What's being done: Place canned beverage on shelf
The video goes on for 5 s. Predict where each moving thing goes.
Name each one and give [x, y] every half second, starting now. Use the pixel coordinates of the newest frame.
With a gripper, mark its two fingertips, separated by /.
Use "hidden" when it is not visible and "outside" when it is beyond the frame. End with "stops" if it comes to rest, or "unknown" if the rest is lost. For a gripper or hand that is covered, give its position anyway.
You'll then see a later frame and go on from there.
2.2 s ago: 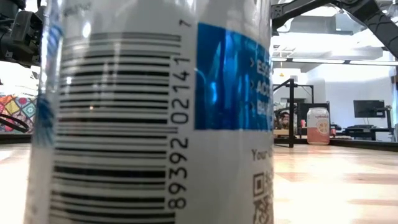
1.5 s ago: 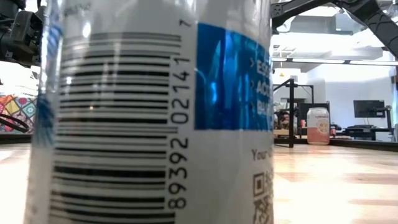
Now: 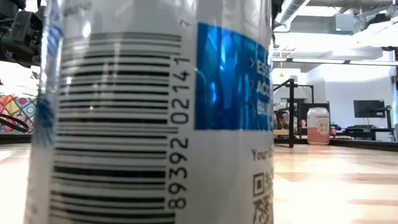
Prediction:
robot's right gripper: [246, 60]/[246, 60] [243, 78]/[243, 78] [238, 85]/[238, 85] [235, 84]/[235, 84] [243, 87]/[243, 87] [240, 86]/[240, 86] [238, 95]/[238, 95] [263, 67]/[263, 67] [286, 80]/[286, 80] [292, 67]/[292, 67] [301, 93]/[301, 93]

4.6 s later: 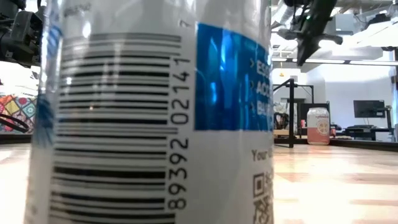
robot's right gripper: [297, 71]/[297, 71] [302, 98]/[303, 98] [298, 105]/[312, 104] [300, 106]/[320, 103] [309, 101]/[332, 102] [311, 104]/[333, 107] [311, 120]/[332, 121] [310, 125]/[331, 126] [319, 126]/[328, 126] [311, 125]/[314, 125] [309, 82]/[309, 82]

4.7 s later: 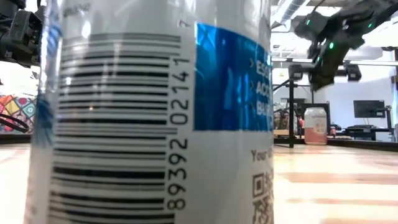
pink and white beverage can: [315, 126] [315, 126] [315, 126] [316, 126] [318, 126] [319, 126] [319, 126] [320, 126] [323, 126] [325, 126] [328, 126]
robot's right gripper: [312, 103]/[312, 103] [309, 85]/[309, 85] [288, 77]/[288, 77] [302, 110]/[302, 110] [313, 121]/[313, 121] [311, 117]/[311, 117] [309, 113]/[309, 113] [301, 121]/[301, 121] [310, 119]/[310, 119] [315, 119]/[315, 119] [314, 106]/[314, 106]

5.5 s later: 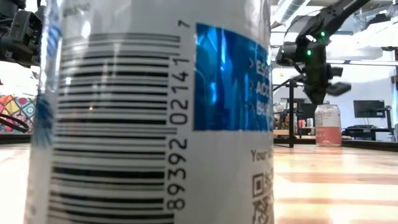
pink and white beverage can: [328, 126] [341, 126] [343, 125] [343, 125] [343, 125] [343, 125] [343, 124] [344, 124] [344, 124] [344, 124] [338, 123]
robot's right gripper: [320, 113]/[320, 113] [319, 127]/[319, 127] [315, 110]/[315, 110] [338, 106]/[338, 106] [340, 114]/[340, 114] [336, 117]/[336, 117] [334, 115]/[334, 115] [323, 110]/[323, 110] [331, 93]/[331, 93] [341, 116]/[341, 116] [337, 119]/[337, 119]

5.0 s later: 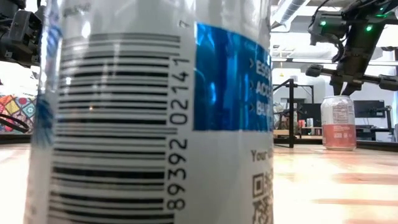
pink and white beverage can: [338, 123] [335, 122] [334, 121] [304, 120] [273, 118] [267, 118] stops
robot's right gripper: [337, 119]/[337, 119] [329, 111]/[329, 111] [344, 99]/[344, 99] [329, 113]/[329, 113] [278, 92]/[278, 92] [280, 61]/[280, 61] [266, 16]/[266, 20] [261, 32]/[269, 60] [261, 84]/[271, 97] [258, 91]/[269, 100] [255, 105]/[268, 111]

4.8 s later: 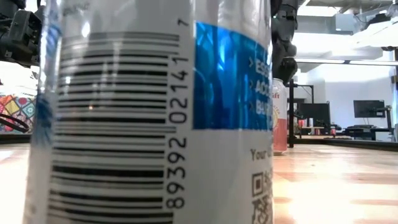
robot's right gripper: [258, 103]/[270, 110] [258, 104]/[267, 109] [213, 75]/[220, 81] [192, 87]/[199, 91] [193, 95]/[201, 98] [193, 95]/[202, 99] [193, 86]/[205, 90] [224, 45]/[229, 55] [295, 32]/[296, 49] outside outside

